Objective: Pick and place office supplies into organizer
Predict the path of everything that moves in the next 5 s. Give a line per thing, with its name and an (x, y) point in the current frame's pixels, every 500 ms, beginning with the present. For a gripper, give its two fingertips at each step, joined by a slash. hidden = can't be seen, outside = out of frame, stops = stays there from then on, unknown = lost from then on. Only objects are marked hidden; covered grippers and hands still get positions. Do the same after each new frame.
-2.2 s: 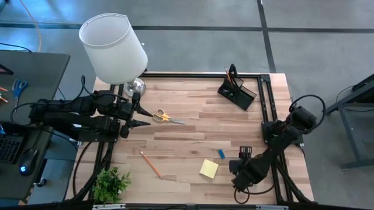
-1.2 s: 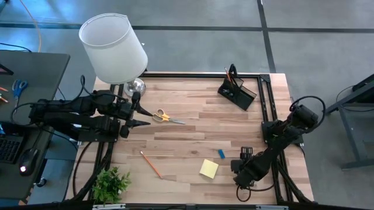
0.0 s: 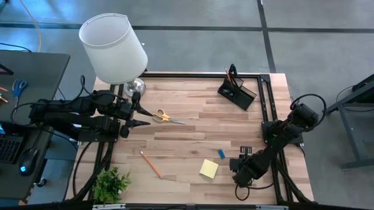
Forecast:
robot's right gripper: (240, 169)/(240, 163) (215, 147)/(216, 141) (213, 105)/(215, 100) (219, 90)/(221, 85) (221, 87)/(225, 81) (217, 108)/(222, 103) (213, 140)/(219, 136) (214, 152)/(221, 149) (215, 154)/(222, 150) stops

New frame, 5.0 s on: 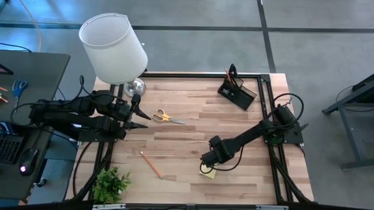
robot's left gripper: (151, 120)/(148, 127) (151, 120)/(148, 127) (151, 120)/(148, 127) (151, 120)/(148, 127) (151, 120)/(148, 127) (151, 119)/(149, 126) (151, 119)/(149, 126) (152, 119)/(150, 126) (161, 121)/(161, 127) (156, 115)/(157, 120) (155, 113)/(155, 119)
robot's right gripper: (218, 156)/(222, 153) (218, 156)/(221, 154) (212, 140)/(214, 138) (212, 102)/(214, 100) (224, 89)/(227, 87) (226, 88)/(228, 85) (216, 100)/(221, 96) (195, 137)/(199, 131) (193, 139)/(196, 134) (193, 128)/(196, 123) (188, 132)/(191, 127)

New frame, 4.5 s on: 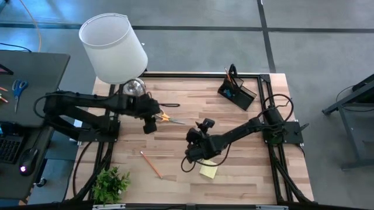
yellow-handled scissors: (167, 118) (167, 118) (167, 118) (167, 118) (167, 119) (167, 120) (167, 120) (167, 121) (167, 122) (168, 126) (168, 126)
robot's left gripper: (156, 114)/(157, 120) (156, 113)/(156, 119) (156, 115)/(156, 120) (158, 118)/(157, 123) (158, 119)/(158, 124) (158, 119)/(158, 122) (157, 119)/(157, 120) (156, 118)/(156, 118) (157, 121)/(157, 121) (157, 123)/(157, 123) (158, 124)/(158, 124)
robot's right gripper: (193, 128)/(196, 123) (188, 133)/(190, 128) (184, 133)/(185, 127) (189, 120)/(190, 114) (198, 117)/(200, 111) (207, 106)/(209, 100) (209, 104)/(212, 99) (210, 102)/(213, 97) (184, 119)/(184, 114) (171, 129)/(172, 123) (168, 132)/(168, 126)

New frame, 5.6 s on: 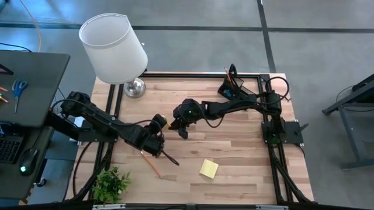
yellow-handled scissors: (168, 125) (175, 109) (202, 82) (226, 68) (238, 62) (235, 67) (233, 71) (230, 75) stops
robot's left gripper: (159, 125)/(159, 125) (163, 128)/(161, 134) (164, 128)/(163, 133) (173, 122)/(172, 125) (176, 120)/(176, 122) (179, 121)/(178, 123) (178, 122)/(178, 124) (178, 122)/(178, 124) (178, 123)/(177, 125) (177, 123)/(177, 125) (164, 147)/(162, 149)
robot's right gripper: (169, 129)/(169, 128) (169, 111)/(170, 111) (198, 85)/(199, 85) (225, 70)/(225, 70) (236, 66)/(237, 65) (233, 70)/(234, 70) (232, 74)/(236, 73) (233, 73)/(238, 72) (229, 71)/(233, 70) (211, 88)/(213, 85) (206, 108)/(208, 105)

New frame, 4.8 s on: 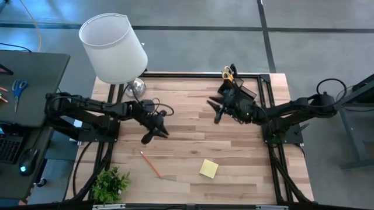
orange pencil: (151, 165) (151, 165) (151, 165) (151, 165) (151, 165) (153, 164) (157, 159) (161, 154) (164, 150) stops
robot's left gripper: (169, 136)/(168, 138) (162, 155)/(159, 159) (156, 159)/(151, 166) (154, 159)/(150, 164) (151, 158)/(146, 164) (149, 157)/(147, 160) (151, 155)/(151, 155) (155, 153)/(155, 153) (159, 149)/(159, 149) stops
robot's right gripper: (207, 100)/(209, 97) (206, 114)/(207, 110) (206, 113)/(207, 110) (206, 113)/(207, 110) (206, 113)/(208, 110) (207, 112)/(208, 109) (207, 112)/(209, 109) (203, 124)/(204, 121) (180, 142)/(181, 138) (174, 150)/(174, 144) (170, 152)/(171, 147)

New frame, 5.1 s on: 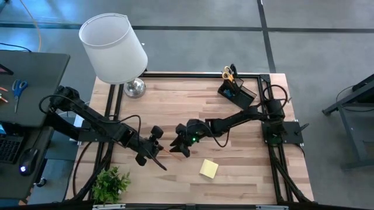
orange pencil: (167, 151) (169, 153) (171, 153) (170, 150) (172, 139) (195, 102) (216, 83) (227, 77) (236, 73) (235, 77) (234, 78)
robot's left gripper: (162, 149)/(162, 149) (163, 149)/(163, 149) (165, 149)/(165, 149) (166, 149)/(166, 149) (169, 145)/(168, 145) (167, 149)/(167, 149) (168, 149)/(168, 149) (169, 145)/(169, 145) stops
robot's right gripper: (170, 152)/(170, 147) (169, 154)/(169, 150) (168, 153)/(168, 151) (169, 154)/(169, 153) (169, 143)/(169, 143) (187, 99)/(188, 98) (226, 74)/(227, 74) (239, 66)/(239, 66) (235, 75)/(235, 74) (231, 78)/(234, 77) (226, 82)/(229, 81)

